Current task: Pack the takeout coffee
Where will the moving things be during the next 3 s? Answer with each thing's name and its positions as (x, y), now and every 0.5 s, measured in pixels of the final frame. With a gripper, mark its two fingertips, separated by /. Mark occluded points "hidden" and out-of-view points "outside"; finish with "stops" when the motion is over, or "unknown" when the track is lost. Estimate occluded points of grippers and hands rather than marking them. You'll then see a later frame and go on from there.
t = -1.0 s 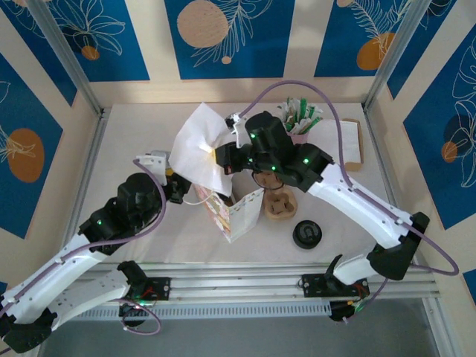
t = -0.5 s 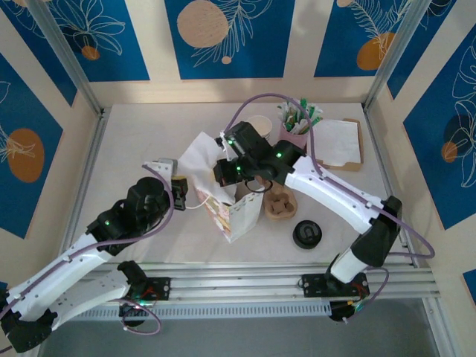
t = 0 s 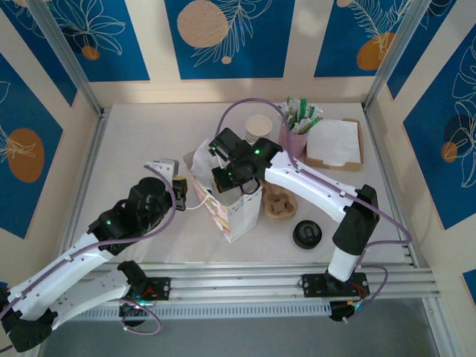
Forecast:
white paper napkin: (217, 170) (226, 180) stops
robot's left gripper: (184, 178)/(184, 178) (184, 174)/(184, 174) (165, 149)/(188, 158) (124, 133)/(160, 132) (124, 168)/(152, 162) (132, 173)/(158, 171) (135, 171)/(162, 170)
robot's right gripper: (222, 182)/(222, 182) (214, 173)/(228, 166) (237, 153)/(255, 142) (306, 148)/(333, 143) (312, 168)/(334, 169) (307, 166)/(328, 168) (301, 165)/(324, 164)

